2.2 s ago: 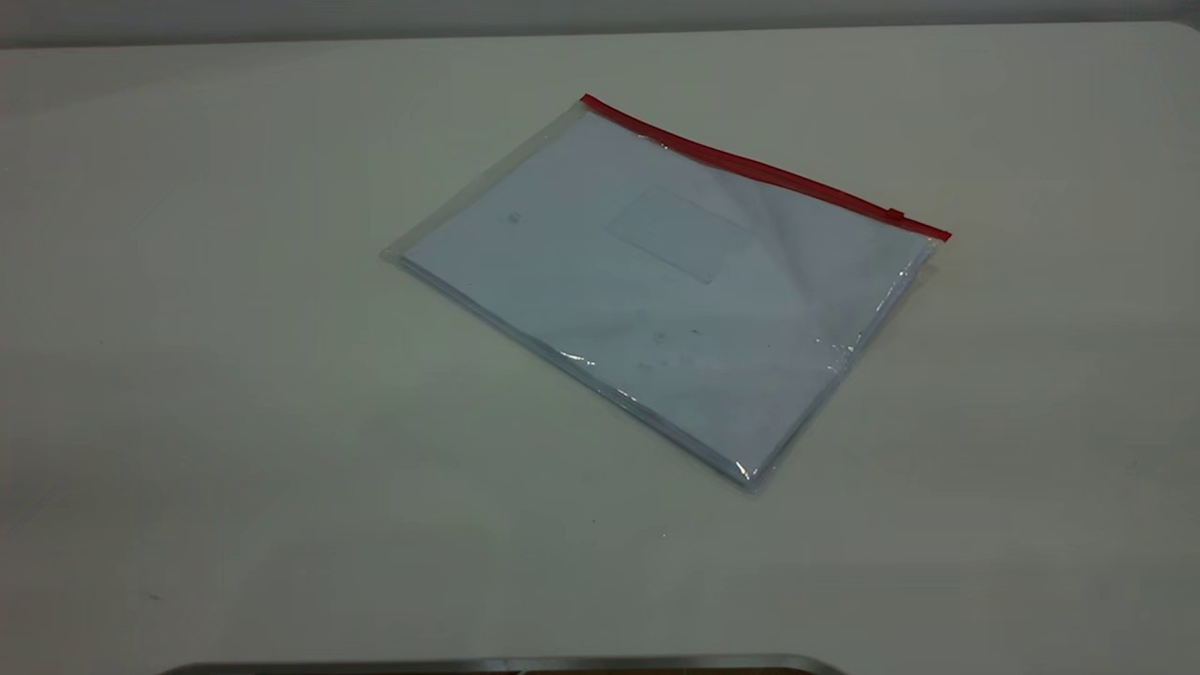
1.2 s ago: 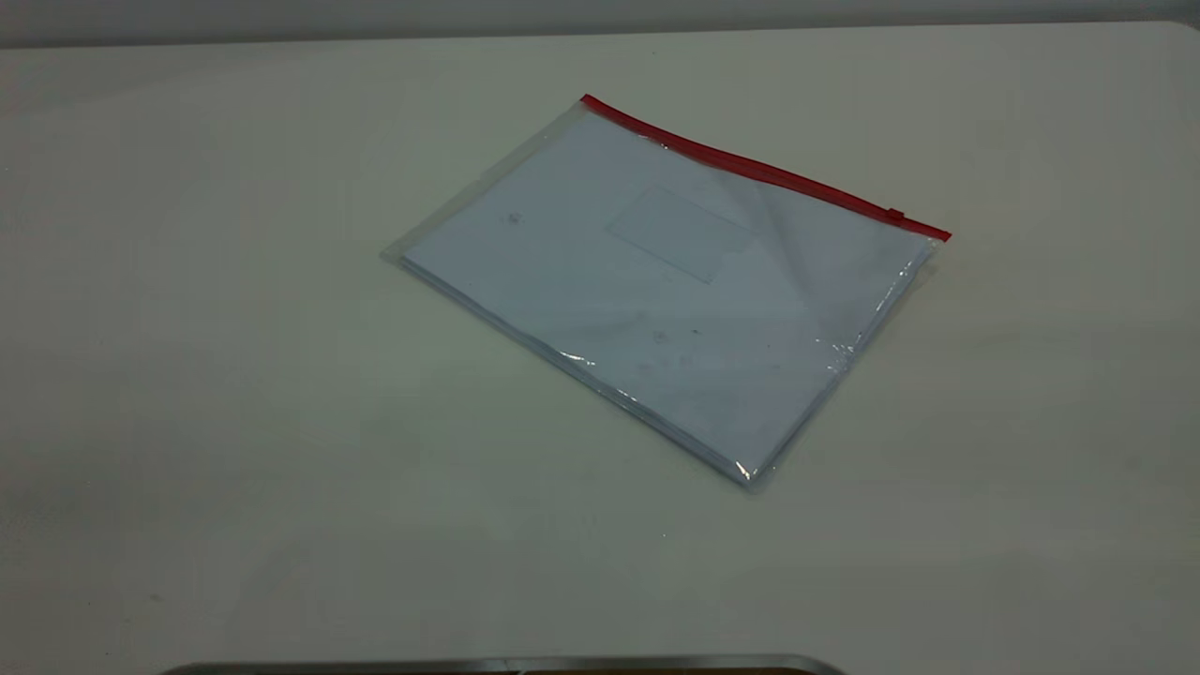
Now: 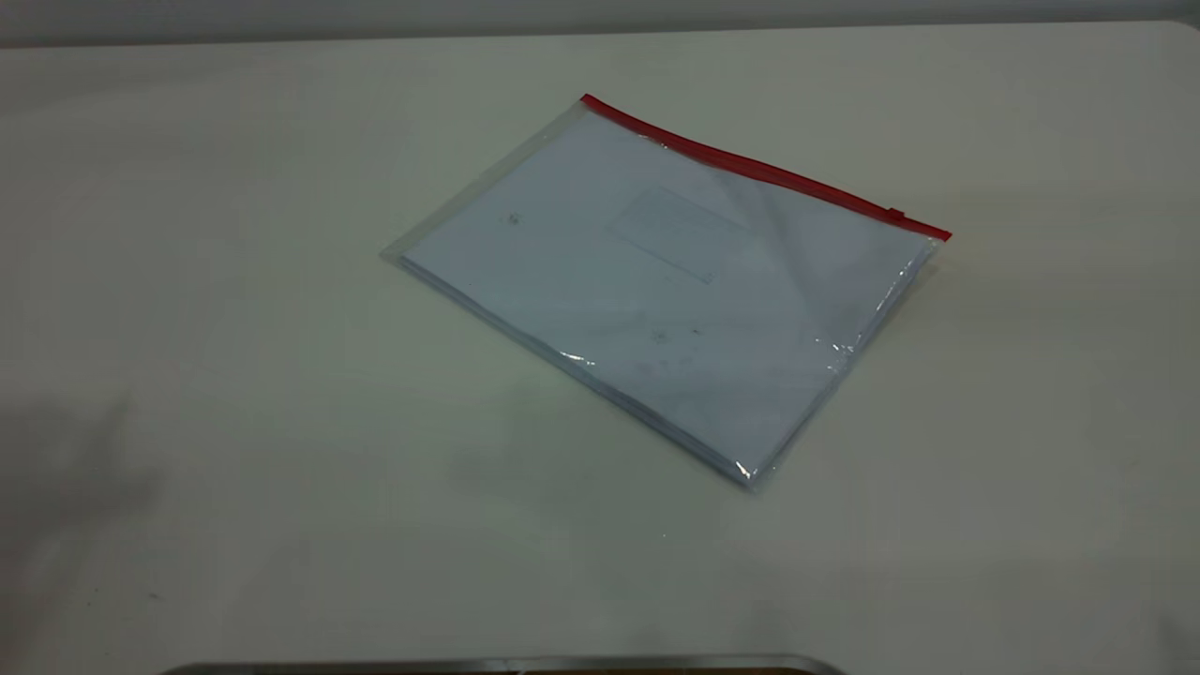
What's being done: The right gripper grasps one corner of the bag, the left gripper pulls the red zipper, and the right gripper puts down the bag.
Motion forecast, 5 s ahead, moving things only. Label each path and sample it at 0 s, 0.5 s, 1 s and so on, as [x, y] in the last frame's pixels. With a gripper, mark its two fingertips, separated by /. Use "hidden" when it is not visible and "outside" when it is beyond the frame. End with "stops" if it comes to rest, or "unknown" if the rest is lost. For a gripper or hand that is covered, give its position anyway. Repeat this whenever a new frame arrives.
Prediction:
clear plastic document bag with red zipper: [671, 279] [671, 279] [671, 279] [671, 279] [671, 279] [660, 268] [634, 244] [517, 300] [401, 356] stops
robot's left gripper: outside outside outside outside outside outside outside [383, 61]/[420, 100] [456, 104]/[489, 149] [502, 135]/[537, 177] [544, 114]/[575, 150]
robot's right gripper: outside outside [1019, 262]/[1096, 260] [926, 232]/[978, 246] [902, 266]/[945, 285] [876, 255]/[903, 272] [815, 179]/[816, 180] [642, 209]/[642, 208] [563, 197]/[563, 195] stops

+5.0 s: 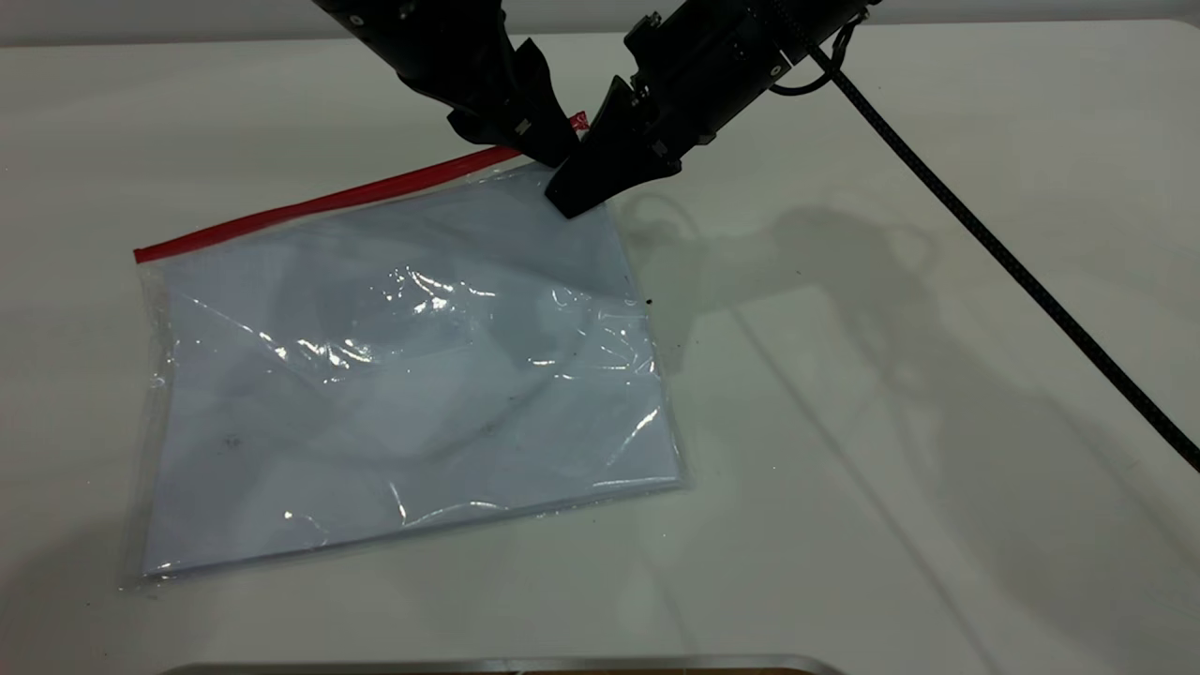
clear plastic document bag with red zipper: [399, 356] [399, 356] [428, 346] [478, 327] [529, 308] [509, 317] [487, 333] [475, 341] [474, 338] [503, 331] [568, 309]
robot's left gripper: [544, 114]/[575, 150] [554, 125]/[571, 145] [554, 127]/[569, 145] [561, 133]/[563, 135] [507, 106]/[507, 107] [491, 106]/[495, 111] [509, 105]/[539, 144] [529, 131]/[559, 167] [552, 133]/[568, 153] [563, 139]/[565, 143] [542, 148]/[545, 152]
robot's right gripper: [560, 199]/[560, 197] [559, 198]/[560, 197] [559, 198]/[560, 197] [572, 186]/[573, 184] [674, 140]/[674, 139] [684, 137]/[684, 136] [623, 169]/[623, 168] [616, 170]/[616, 168] [614, 164]/[614, 163] [632, 152]/[632, 151] [740, 105]/[740, 104]

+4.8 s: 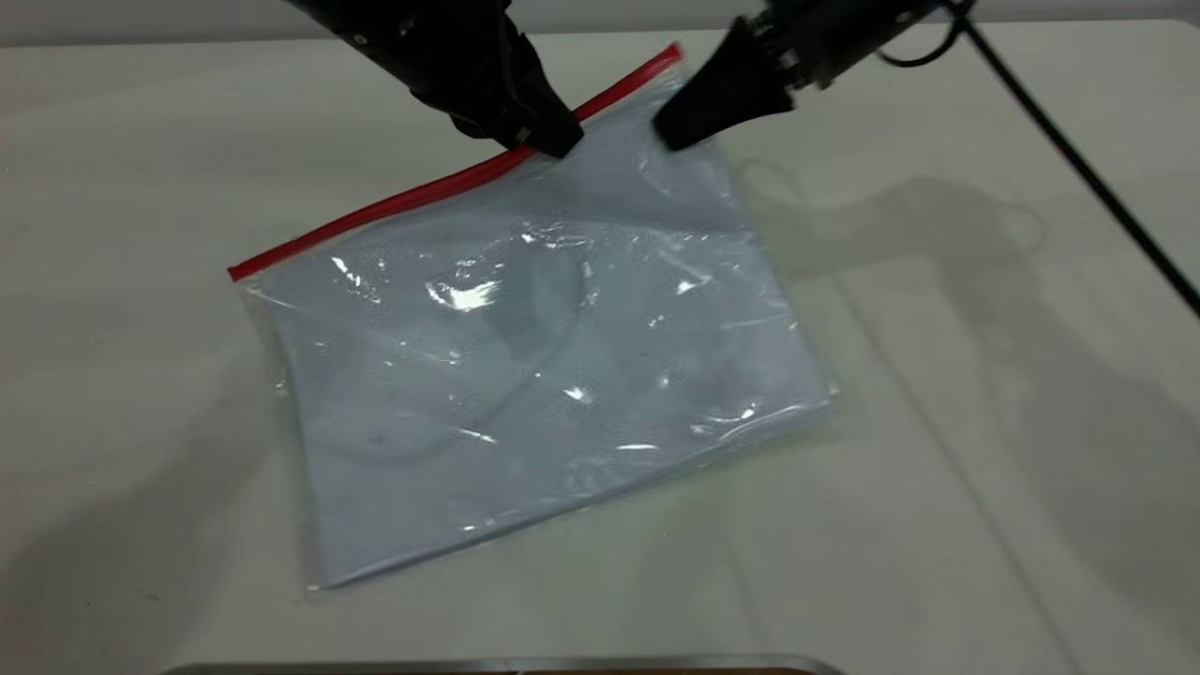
clear plastic document bag with red zipper: [527, 326] [611, 292] [649, 293] [655, 325] [658, 341] stops
robot's left gripper: [562, 139]/[564, 142] [516, 169]/[519, 172] [396, 224]/[398, 227] [378, 226]/[392, 238] outside outside outside outside outside outside outside
robot's right gripper: [677, 128]/[677, 127] [778, 98]/[779, 97] [801, 109]/[803, 108] [812, 111]/[826, 100] outside outside outside outside outside outside outside

